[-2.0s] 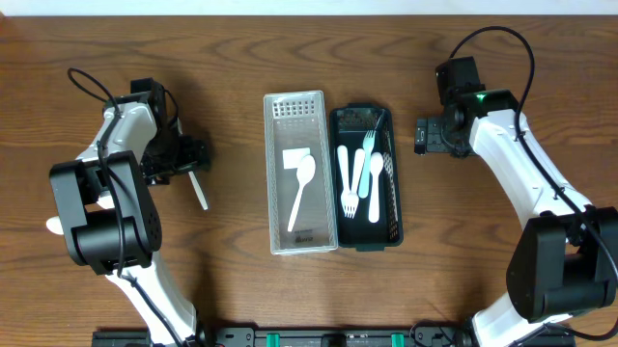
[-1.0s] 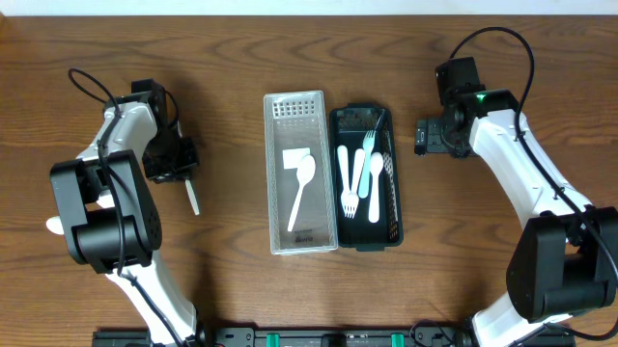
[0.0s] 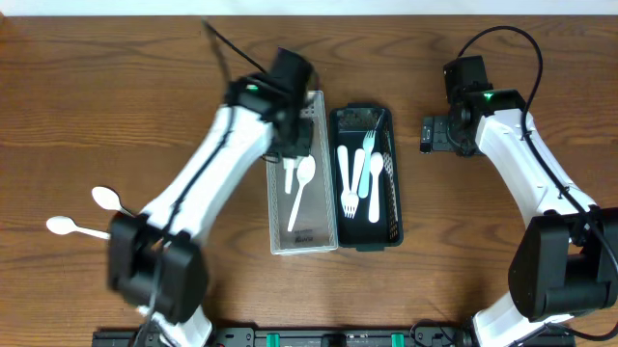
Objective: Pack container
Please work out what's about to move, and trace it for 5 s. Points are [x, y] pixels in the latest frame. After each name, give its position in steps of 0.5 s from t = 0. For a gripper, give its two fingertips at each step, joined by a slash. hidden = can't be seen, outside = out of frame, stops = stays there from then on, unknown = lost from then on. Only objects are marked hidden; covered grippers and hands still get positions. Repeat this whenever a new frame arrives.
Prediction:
white plastic spoon: [293, 153] [293, 171] stops
white plastic spoon: [122, 210] [122, 210] [122, 210] [122, 210] [122, 210] [122, 210] [125, 209] [131, 208] [184, 174] [250, 164] [302, 188]
robot's left gripper: [295, 146]/[296, 146] [282, 150]/[312, 156] [105, 138]/[152, 109] [97, 215]/[128, 177] [111, 218]/[141, 185] [113, 217]/[143, 186] [127, 207]/[133, 201] [130, 206]/[131, 205] [164, 148]/[165, 147] [293, 153]/[294, 153] [285, 169]/[308, 173]

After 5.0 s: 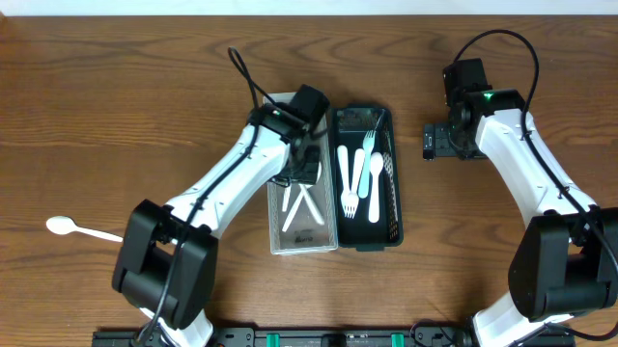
white plastic spoon: [81, 229] [81, 229] [81, 229] [81, 229] [81, 229] [81, 229] [85, 227] [91, 222] [103, 195] [228, 150] [292, 180]
robot's left gripper: [285, 169]/[308, 173] [132, 142]/[170, 123] [42, 237]/[62, 193] [69, 259]/[86, 220] [69, 246]/[90, 210] [74, 241]/[93, 208] [86, 228]/[91, 218] [89, 224]/[90, 223] [107, 185]/[108, 184] [249, 138]/[250, 138] [289, 171]/[304, 174]

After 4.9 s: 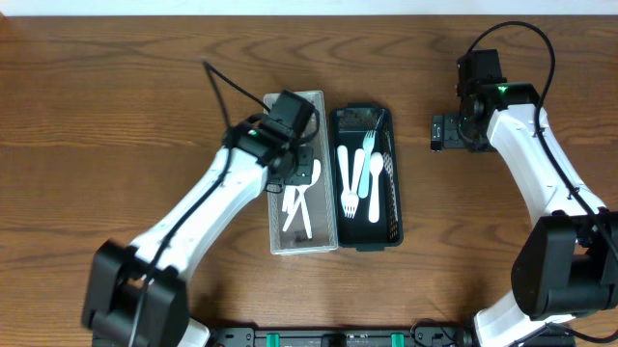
white plastic spoon: [293, 177] [289, 193] stops
robot's left gripper: [294, 168]/[301, 169] [254, 137]/[302, 146] [129, 60]/[182, 48] [108, 97]/[168, 91] [122, 182]/[182, 175] stops
robot's right gripper: [442, 140]/[492, 141] [442, 140]/[492, 141] [454, 32]/[509, 37] [538, 38]/[607, 47] [492, 159]/[553, 167] [488, 193]/[548, 202] [481, 212]/[539, 220] [484, 222]/[544, 230] [461, 183]/[520, 182] [450, 193]/[505, 191] [450, 193]/[505, 191]

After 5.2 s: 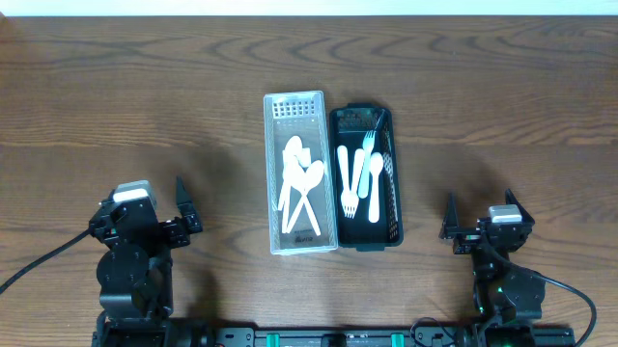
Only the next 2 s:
robot's left gripper: [119, 183]/[180, 176] [139, 213]/[197, 211] [152, 190]/[206, 188] [162, 192]/[215, 193] [163, 192]/[215, 193]

